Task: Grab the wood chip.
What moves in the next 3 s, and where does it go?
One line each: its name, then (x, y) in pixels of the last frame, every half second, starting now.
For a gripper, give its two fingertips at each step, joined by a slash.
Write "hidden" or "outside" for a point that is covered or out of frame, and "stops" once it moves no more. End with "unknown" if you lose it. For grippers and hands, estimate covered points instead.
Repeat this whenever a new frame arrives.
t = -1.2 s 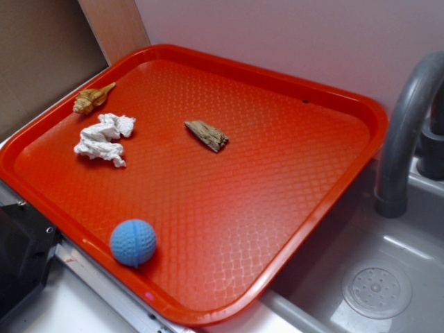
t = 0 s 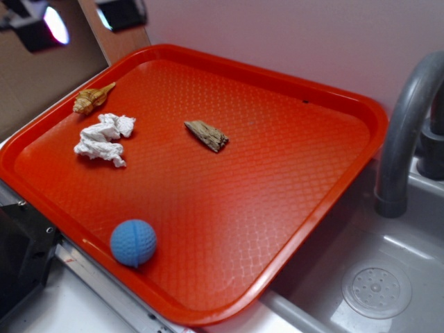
brown wood chip: (207, 135) (207, 135) (207, 135) (207, 135) (216, 134) (197, 106) (157, 60)
robot's right gripper: (71, 40)/(135, 22) (137, 75)/(190, 47) (173, 106)/(223, 86) (191, 134)/(241, 120) (209, 132)/(241, 122) (208, 134)/(235, 126) (172, 62)/(199, 62)

